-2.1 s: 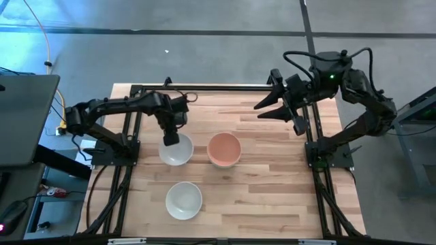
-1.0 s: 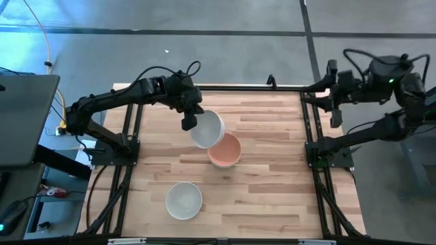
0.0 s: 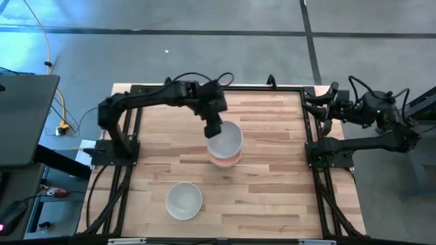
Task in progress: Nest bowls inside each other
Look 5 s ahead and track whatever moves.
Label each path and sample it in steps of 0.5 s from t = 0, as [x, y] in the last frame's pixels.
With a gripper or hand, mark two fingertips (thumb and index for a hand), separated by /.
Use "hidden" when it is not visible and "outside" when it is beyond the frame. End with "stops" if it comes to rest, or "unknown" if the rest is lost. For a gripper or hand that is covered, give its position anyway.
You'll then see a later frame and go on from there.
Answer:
pale blue-white bowl: [225, 140] [224, 144] [224, 146] [225, 147] [222, 149] stops
robot's left gripper: [221, 123]/[221, 123] [223, 127]/[223, 127] [224, 127]/[224, 127] [223, 129]/[223, 129] [220, 130]/[220, 130] [221, 133]/[221, 133] [223, 128]/[224, 135] [219, 116]/[218, 126] [196, 117]/[195, 129] [182, 150]/[179, 160] [183, 172]/[181, 182]
robot's right gripper: [300, 105]/[301, 99] [299, 108]/[300, 103] [299, 108]/[300, 103] [299, 109]/[300, 103] [299, 109]/[300, 104] [299, 110]/[300, 105] stops

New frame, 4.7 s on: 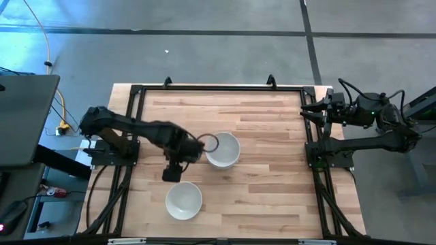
white bowl: [184, 201] [184, 201] [184, 201] [184, 201] [183, 201] [182, 200] [186, 189] [198, 175] [209, 161] [219, 149] [221, 147]
robot's left gripper: [180, 160]/[178, 170] [184, 175]/[183, 184] [184, 176]/[184, 184] [184, 178]/[184, 186] [182, 181]/[183, 186] [181, 185]/[181, 185] [185, 171]/[185, 171] [194, 151]/[194, 151] [203, 132]/[203, 132] [216, 132]/[216, 132] [218, 128]/[218, 128]
robot's right gripper: [298, 113]/[299, 108] [298, 113]/[299, 108] [298, 114]/[299, 109] [298, 115]/[299, 110] [298, 115]/[299, 110] [298, 115]/[299, 110] [298, 115]/[299, 110] [298, 115]/[299, 110] [298, 115]/[299, 110] [292, 119]/[293, 114] [284, 124]/[284, 119]

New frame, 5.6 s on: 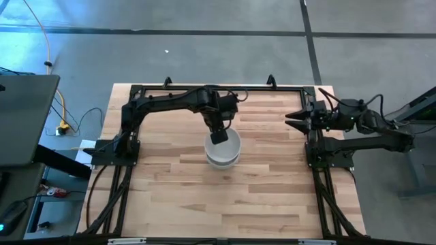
robot's left gripper: [219, 128]/[219, 128] [219, 135]/[219, 135] [226, 129]/[227, 136] [238, 128]/[237, 137] [224, 120]/[222, 130] [203, 117]/[201, 127] [188, 110]/[189, 119] [186, 110]/[188, 119] [181, 111]/[184, 119] [175, 118]/[177, 125] [170, 127]/[171, 134]
robot's right gripper: [284, 122]/[284, 117] [284, 122]/[284, 117] [284, 122]/[284, 117] [286, 125]/[286, 120] [297, 124]/[295, 119] [297, 127]/[295, 121] [300, 121]/[298, 114] [298, 116]/[297, 110] [298, 113]/[297, 108] [297, 110]/[297, 104] [297, 110]/[297, 105]

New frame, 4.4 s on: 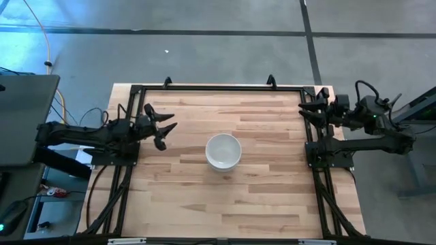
robot's left gripper: [175, 115]/[178, 122] [171, 125]/[172, 133] [167, 130]/[167, 138] [171, 132]/[171, 139] [167, 126]/[167, 134] [171, 129]/[172, 137] [173, 138]/[172, 146] [174, 135]/[174, 142] stops
robot's right gripper: [297, 112]/[297, 106] [297, 110]/[297, 104] [293, 111]/[293, 105] [286, 111]/[286, 106] [287, 111]/[287, 106] [287, 111]/[287, 106] [286, 112]/[287, 107] [286, 114]/[286, 108] [286, 126]/[285, 120] [277, 133]/[276, 127] [279, 132]/[278, 126]

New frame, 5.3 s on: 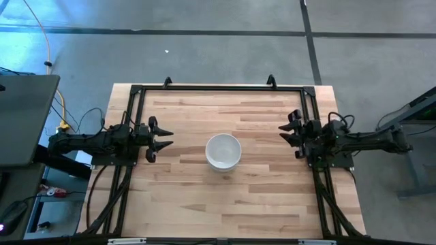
robot's right gripper: [279, 133]/[278, 128] [277, 134]/[276, 129] [275, 137]/[274, 131] [270, 141]/[270, 136] [267, 145]/[266, 140] [272, 144]/[271, 139] [276, 140]/[275, 135] [277, 142]/[276, 137] [274, 145]/[274, 140] [275, 148]/[274, 143] [273, 149]/[272, 144]

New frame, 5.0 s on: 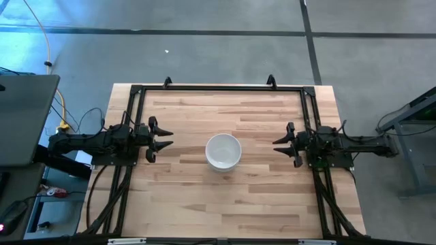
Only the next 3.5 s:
human hand: outside outside outside outside outside [0, 218]/[5, 211] [0, 214]/[11, 204] [0, 214]/[10, 206]

